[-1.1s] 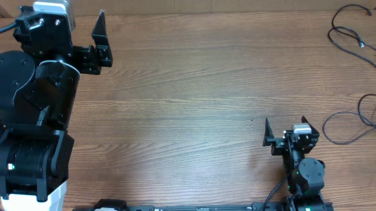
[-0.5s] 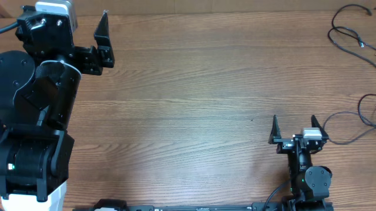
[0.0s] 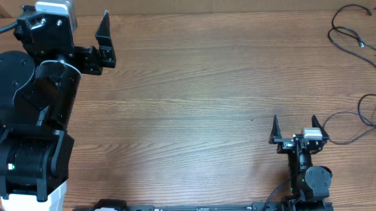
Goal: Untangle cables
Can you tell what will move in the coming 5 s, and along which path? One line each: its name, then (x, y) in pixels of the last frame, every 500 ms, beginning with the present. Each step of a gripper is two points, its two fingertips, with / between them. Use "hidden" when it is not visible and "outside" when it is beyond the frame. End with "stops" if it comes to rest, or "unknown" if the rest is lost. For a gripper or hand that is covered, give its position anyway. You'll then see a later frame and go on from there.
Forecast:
robot's left gripper: (54, 10)/(107, 16) (58, 10)/(111, 17) outside outside/(52, 90) (43, 117)/(108, 125) (86, 113)/(128, 119) (94, 120)/(128, 121) (94, 123)/(127, 123) stops

